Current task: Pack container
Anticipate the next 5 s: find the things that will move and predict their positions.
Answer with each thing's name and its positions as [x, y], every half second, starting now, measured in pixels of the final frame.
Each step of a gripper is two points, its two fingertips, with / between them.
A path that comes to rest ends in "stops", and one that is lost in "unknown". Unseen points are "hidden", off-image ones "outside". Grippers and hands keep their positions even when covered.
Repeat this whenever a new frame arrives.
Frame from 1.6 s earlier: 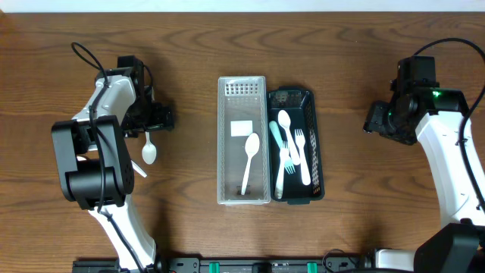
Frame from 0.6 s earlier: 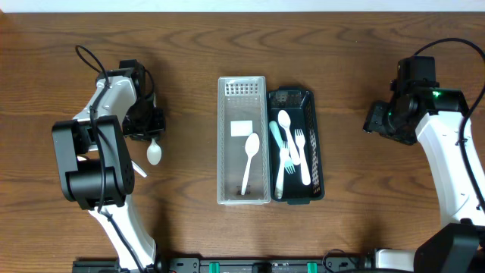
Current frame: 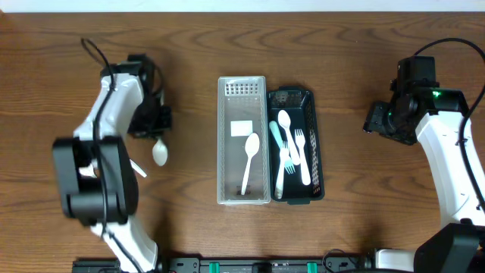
white plastic spoon: [159, 136] [185, 140] [211, 143] [236, 146] stops
white plastic spoon: [122, 155] [122, 155] [122, 155] [122, 155] [122, 155] [122, 155] [122, 155] [124, 153] [151, 152] [195, 151] [225, 157]
left gripper: [155, 134]/[161, 134] [152, 127]/[171, 127] [150, 121]/[181, 120] [148, 114]/[191, 112] [85, 140]/[121, 116] [94, 150]/[130, 125] [103, 159]/[138, 134] [114, 154]/[129, 144] [146, 153]/[152, 150] [190, 153]/[198, 153] [221, 155]/[230, 157]

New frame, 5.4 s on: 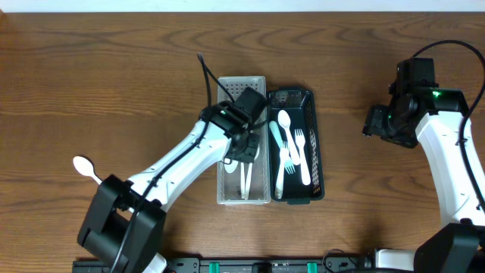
white plastic spoon: [95, 178] [95, 178] [95, 178] [95, 178] [97, 177] [115, 165] [157, 137] [209, 142] [234, 158] [241, 165] [241, 165]
left gripper: [238, 159]/[248, 160] [102, 140]/[144, 124] [76, 181]/[109, 150] [78, 190]/[108, 158] [87, 186]/[106, 166] [112, 169]/[117, 164] [155, 146]/[163, 143] [205, 150]/[214, 150] [229, 160]/[241, 162] [189, 126]/[223, 133] [113, 118]/[159, 114]
right gripper: [366, 133]/[409, 145] [366, 133]/[409, 145] [366, 133]/[409, 145] [366, 133]/[409, 145] [366, 134]/[409, 145] [365, 134]/[409, 146] [365, 134]/[409, 146] [365, 134]/[409, 146] [365, 134]/[409, 146] [364, 112]/[409, 121] [352, 94]/[398, 98]

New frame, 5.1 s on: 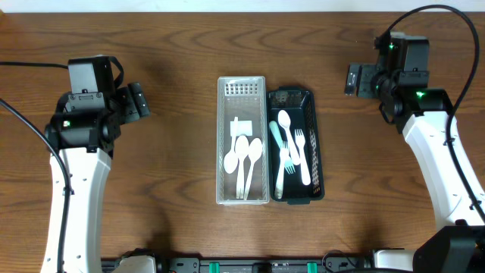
left gripper: [97, 118]/[144, 111] [94, 160]/[146, 149] [83, 183]/[137, 166] [80, 186]/[135, 168] stops
right gripper: [349, 91]/[396, 94] [357, 121]/[406, 128] [365, 165]/[416, 176] [363, 191]/[413, 204] [362, 194]/[413, 207] [365, 177]/[418, 189] [373, 152]/[428, 161] [382, 150]/[435, 152] [354, 152]/[399, 149] stops

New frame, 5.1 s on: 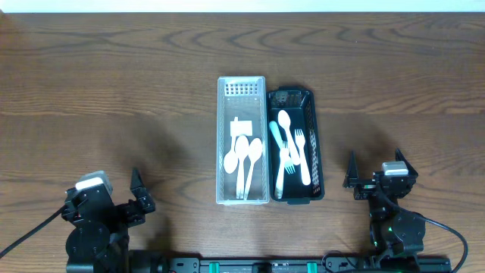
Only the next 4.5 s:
left gripper: [80, 186]/[135, 168] [94, 175]/[145, 162] [109, 165]/[156, 156] [124, 155]/[167, 150] [127, 153]/[170, 151] stops

